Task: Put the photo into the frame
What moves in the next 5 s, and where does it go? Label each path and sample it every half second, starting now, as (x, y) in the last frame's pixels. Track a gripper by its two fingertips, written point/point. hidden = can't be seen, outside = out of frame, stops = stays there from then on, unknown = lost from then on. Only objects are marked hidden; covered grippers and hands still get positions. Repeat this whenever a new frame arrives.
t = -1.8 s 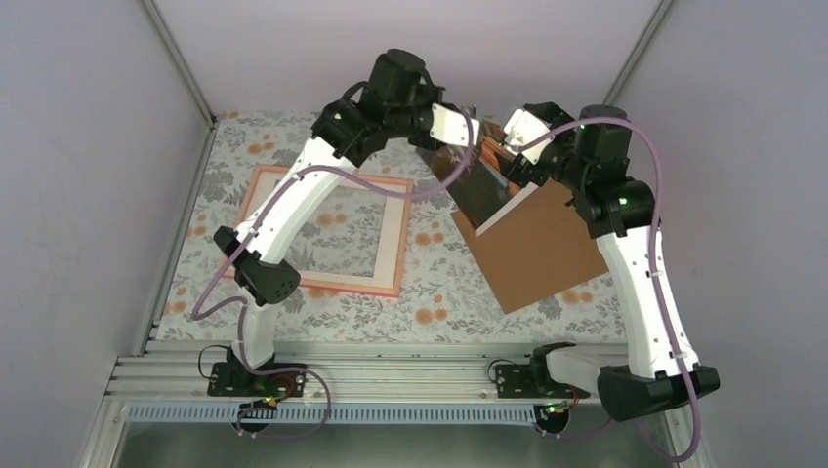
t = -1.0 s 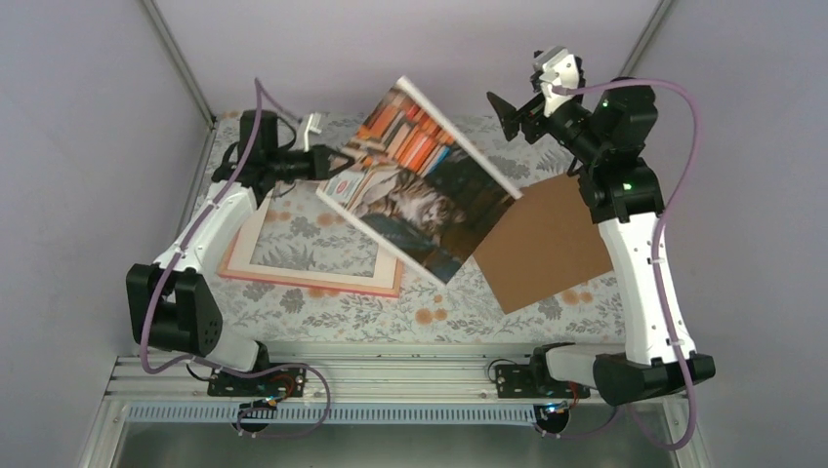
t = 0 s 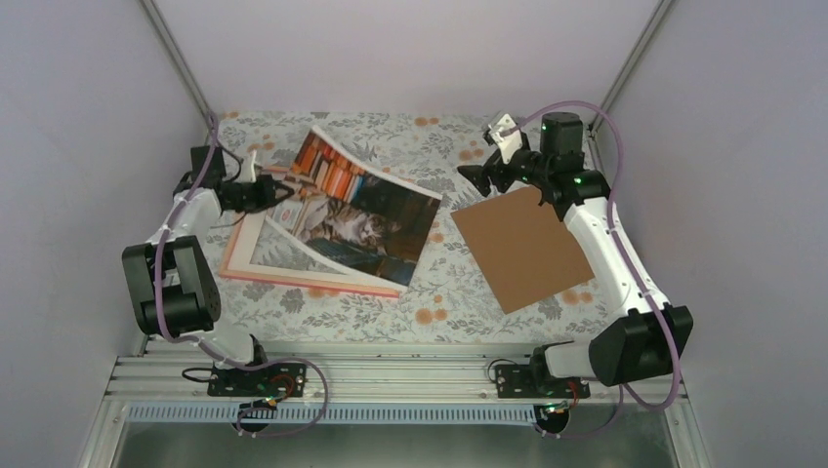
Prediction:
cat photo print: (349, 211) (356, 140) hidden hidden (414, 143) (414, 179) (400, 198) (384, 218) (368, 229) (349, 228) (335, 227)
robot's left gripper: (292, 191)/(293, 191) (314, 113)/(315, 113) (325, 114)/(325, 114) (292, 91)/(316, 85) (342, 70)/(354, 126) (392, 146)/(392, 147) (364, 167)/(364, 167) (332, 179)/(332, 179) (320, 186)/(320, 186) (302, 190)/(302, 191) (292, 186)/(292, 186)
robot's right gripper: (458, 169)/(484, 138) (380, 189)/(402, 149) (352, 164)/(360, 148) (402, 118)/(402, 117) (421, 145)/(422, 144) (432, 171)/(437, 158) (431, 189)/(456, 145) (467, 199)/(490, 192) (456, 231)/(474, 238) (431, 240)/(452, 250) (430, 238)/(450, 249)

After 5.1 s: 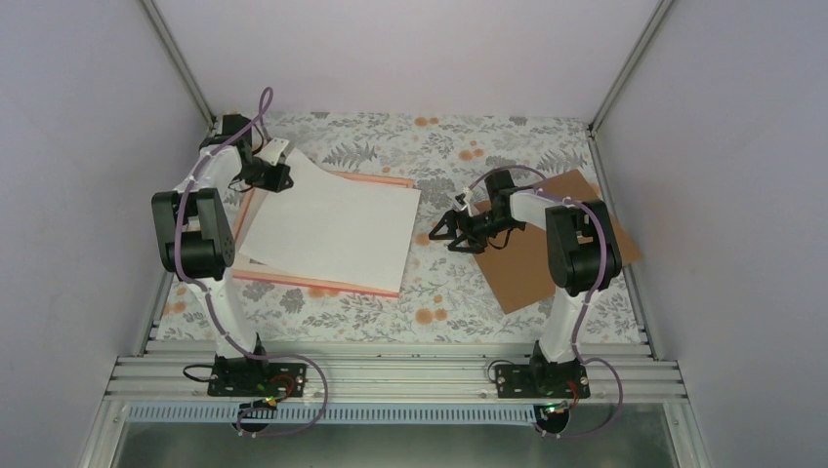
robot's left gripper: (291, 184)/(291, 184) (289, 181)/(290, 181) (287, 179)/(287, 179) (280, 179)/(281, 179) (279, 181)/(279, 181) (279, 178)/(279, 179) (280, 182)/(281, 182) (281, 188)/(282, 188) (254, 183)/(284, 191) (236, 201)/(266, 204) (248, 221)/(275, 223)

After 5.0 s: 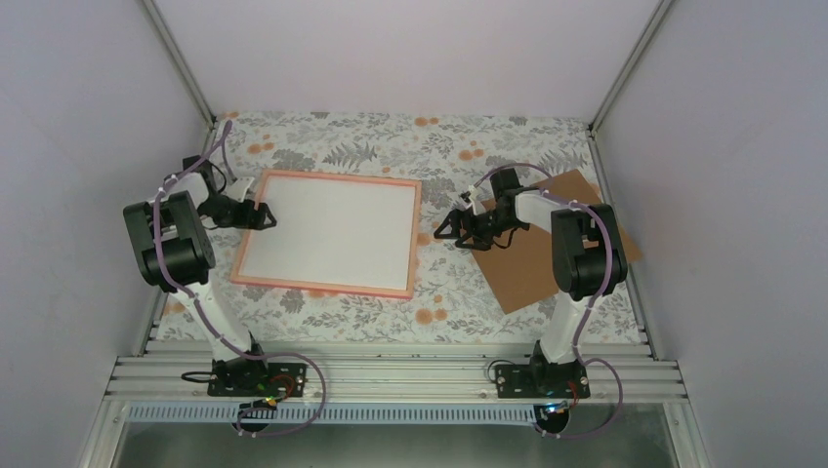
cat photo print: (330, 233) (344, 237) (347, 238) (347, 238) (347, 238) (347, 238) (347, 238) (347, 238) (343, 237) stops
pink wooden picture frame: (330, 233) (344, 237) (347, 238) (347, 238) (347, 238) (347, 238) (347, 238) (347, 238) (343, 237) stops
brown backing board: (545, 239) (545, 239) (545, 239) (545, 239) (545, 239) (545, 239) (545, 239) (534, 229) (529, 226) stops
robot's left gripper: (249, 222)/(276, 224) (262, 228)/(288, 227) (292, 139)/(323, 164) (396, 124)/(418, 154) (489, 222)/(493, 259) (529, 253)/(525, 292) (534, 281)/(528, 319) (483, 263)/(481, 288) (452, 252)/(455, 277) (445, 232)/(466, 245) (449, 221)/(473, 227)
robot's right gripper: (436, 236)/(458, 245) (437, 235)/(460, 243) (466, 186)/(491, 184) (558, 188)/(589, 192) (576, 192)/(608, 198) (575, 199)/(607, 205) (580, 196)/(613, 201) (581, 195)/(614, 199) (583, 206)/(615, 212) (585, 207)/(615, 215) (582, 214)/(609, 223)

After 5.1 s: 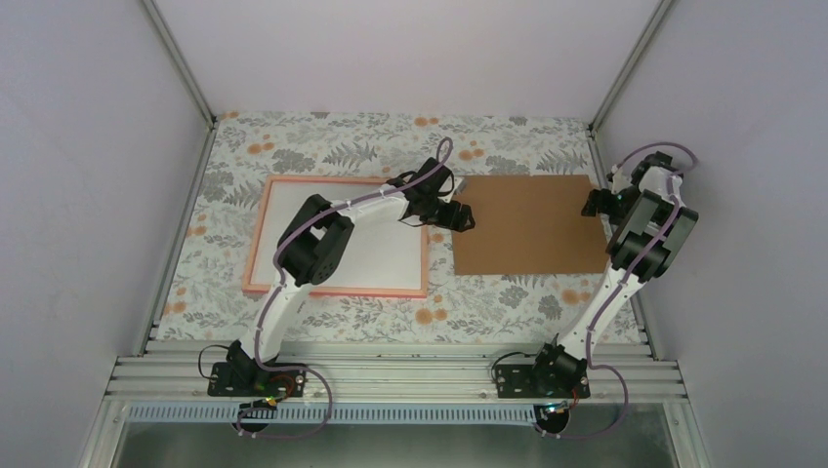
brown backing board: (528, 225) (528, 225) (528, 225) (523, 225) (510, 225) (508, 226) (510, 226) (508, 221) (489, 209) (454, 221) (455, 221)
robot's left gripper: (449, 221)/(474, 227) (449, 221)/(474, 225) (449, 220)/(473, 223) (454, 217)/(476, 220) (436, 193)/(460, 195) (431, 218)/(459, 220) (427, 216)/(453, 217) (438, 215)/(460, 214) (411, 185)/(431, 183) (357, 213)/(380, 209) (375, 215)/(396, 212)
robot's right gripper: (582, 214)/(609, 222) (578, 212)/(603, 222) (578, 215)/(603, 224) (577, 216)/(601, 224) (565, 218)/(587, 228) (566, 218)/(588, 229) (566, 218)/(588, 229) (567, 219)/(589, 229) (538, 216)/(555, 226) (522, 216)/(539, 226) (521, 216)/(537, 227)

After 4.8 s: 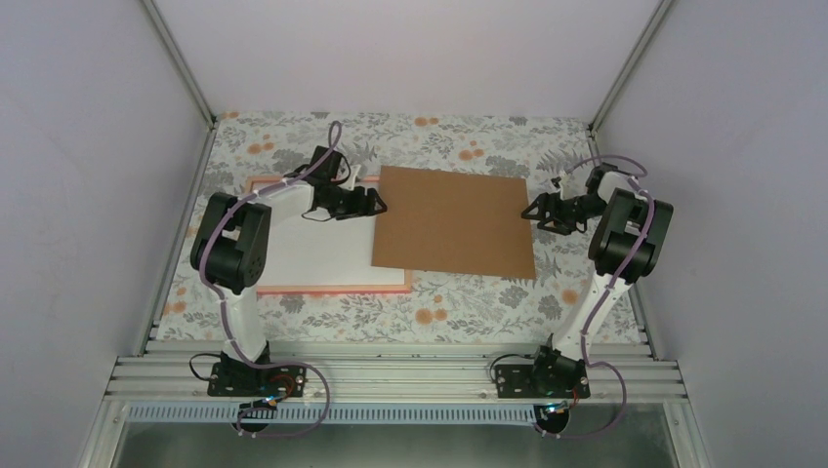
brown backing board: (454, 221) (457, 221) (457, 208) (453, 192) (448, 175) (447, 173) (447, 177) (449, 166) (460, 159) (460, 184) (453, 189)
robot's left gripper: (364, 212)/(386, 209) (384, 212)/(401, 208) (408, 173)/(416, 173) (421, 168)/(422, 168) (389, 142)/(389, 142) (382, 154)/(382, 154) (380, 164)/(380, 163) (370, 158)/(378, 138) (319, 76)/(344, 100) (364, 121)/(365, 158) (374, 163)/(372, 176)
robot's right gripper: (522, 216)/(538, 227) (520, 217)/(535, 228) (524, 215)/(538, 227) (529, 204)/(547, 215) (553, 142)/(589, 127) (448, 230)/(472, 193) (446, 223)/(456, 200) (452, 187)/(452, 186) (480, 162)/(480, 161) (469, 180)/(469, 179) (468, 186)/(468, 184)

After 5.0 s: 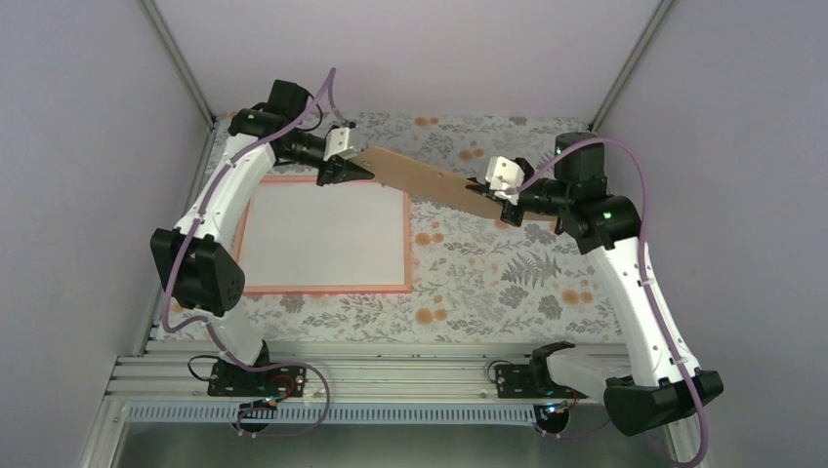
cat photo print: (323, 234) (323, 234) (323, 234) (323, 234) (323, 234) (323, 234) (350, 234) (384, 233) (419, 233) stops
pink wooden picture frame: (323, 234) (323, 234) (323, 234) (323, 234) (323, 234) (323, 234) (350, 234) (384, 234) (419, 234) stops
brown backing board: (453, 189) (413, 186) (362, 172) (332, 192) (290, 167) (265, 155) (285, 161) (318, 171) (350, 180) (383, 185) (412, 204)
robot's left gripper: (374, 164)/(373, 175) (353, 165)/(353, 165) (295, 177)/(295, 176) (271, 197)/(271, 197) (228, 167)/(229, 167) (205, 165)/(205, 165) (204, 165)/(204, 165) (211, 165)/(212, 165) (282, 182)/(282, 181) (319, 178)/(319, 178) (342, 194)/(342, 193)
robot's right gripper: (468, 186)/(468, 184) (462, 156)/(494, 110) (457, 145)/(492, 113) (446, 171)/(473, 154) (427, 193)/(446, 190) (394, 191)/(413, 189) (403, 196)/(415, 194) (428, 196)/(434, 196) (489, 195)/(499, 196) (486, 187)/(507, 189) (524, 206)/(550, 215)

